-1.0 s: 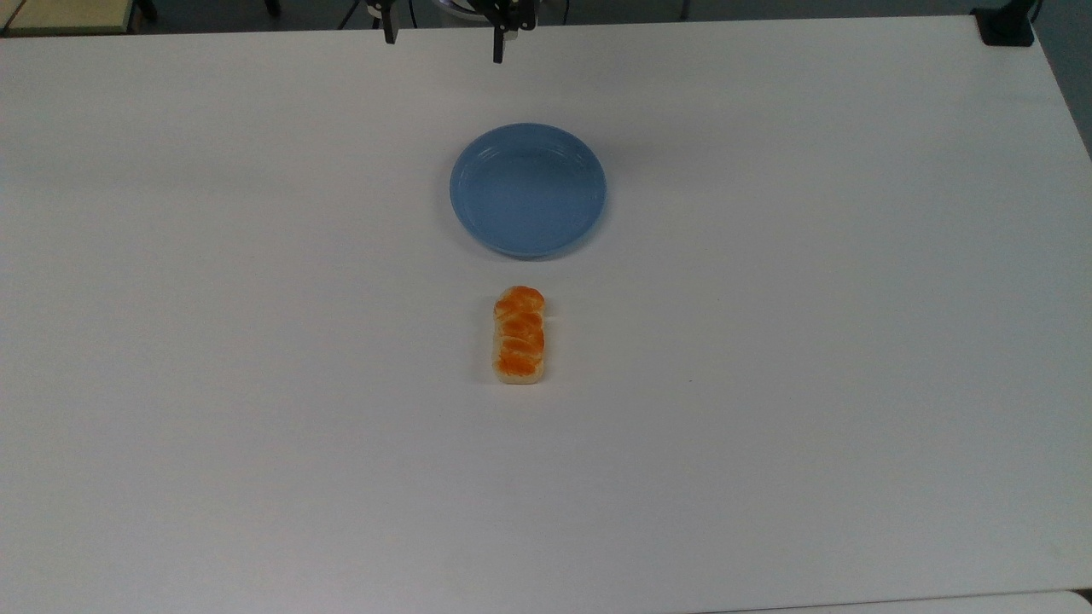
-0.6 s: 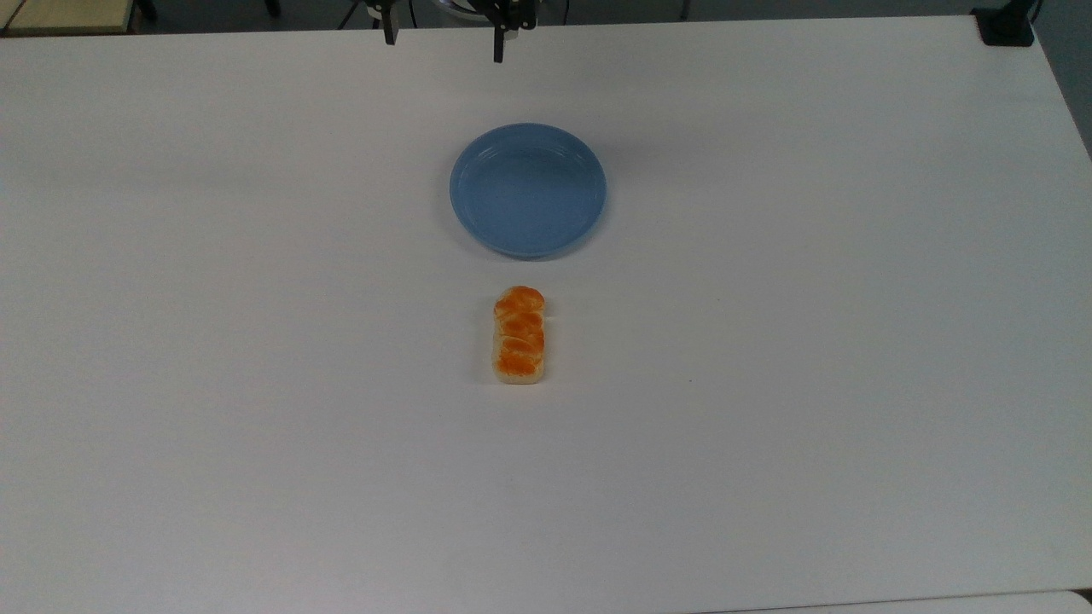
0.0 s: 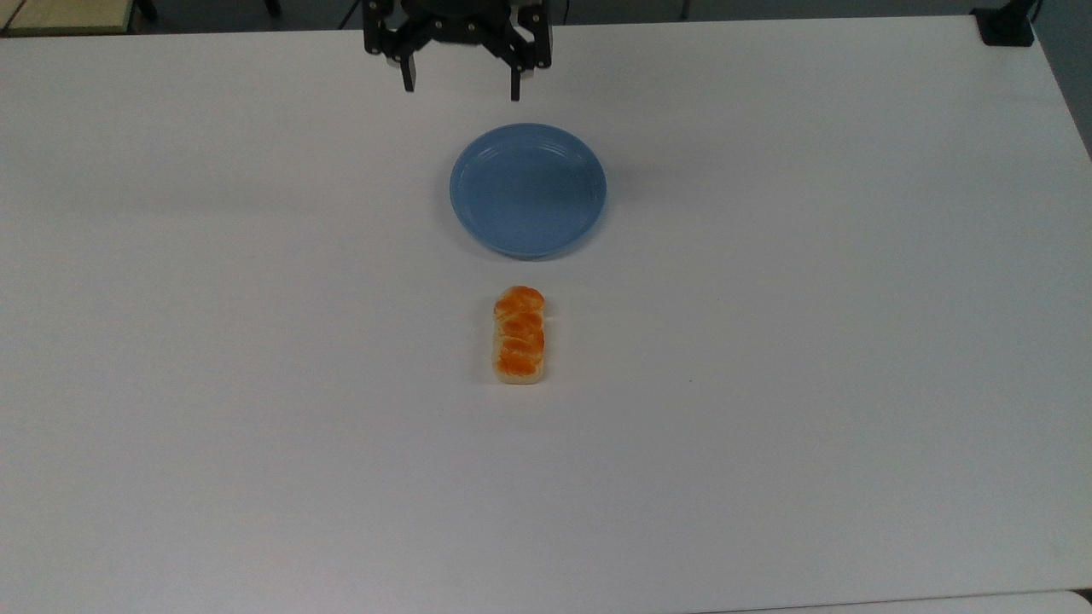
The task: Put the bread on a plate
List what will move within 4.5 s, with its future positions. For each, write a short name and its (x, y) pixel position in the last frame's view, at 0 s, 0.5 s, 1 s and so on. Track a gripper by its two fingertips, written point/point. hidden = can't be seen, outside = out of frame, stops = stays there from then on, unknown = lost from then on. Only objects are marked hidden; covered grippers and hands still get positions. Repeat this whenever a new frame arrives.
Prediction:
golden bread roll: (520, 336) (520, 336) (520, 336) (517, 338) (511, 298) (524, 207) (539, 169) (539, 184) stops
black two-finger gripper: (409, 90)/(515, 101) (439, 215)/(533, 220) (463, 300)/(547, 306) (486, 342)/(540, 346) (492, 304)/(529, 307) (506, 212)/(543, 214) (520, 174)/(558, 174) (513, 181)/(561, 182) (495, 167)/(567, 170) (467, 128)/(559, 133)

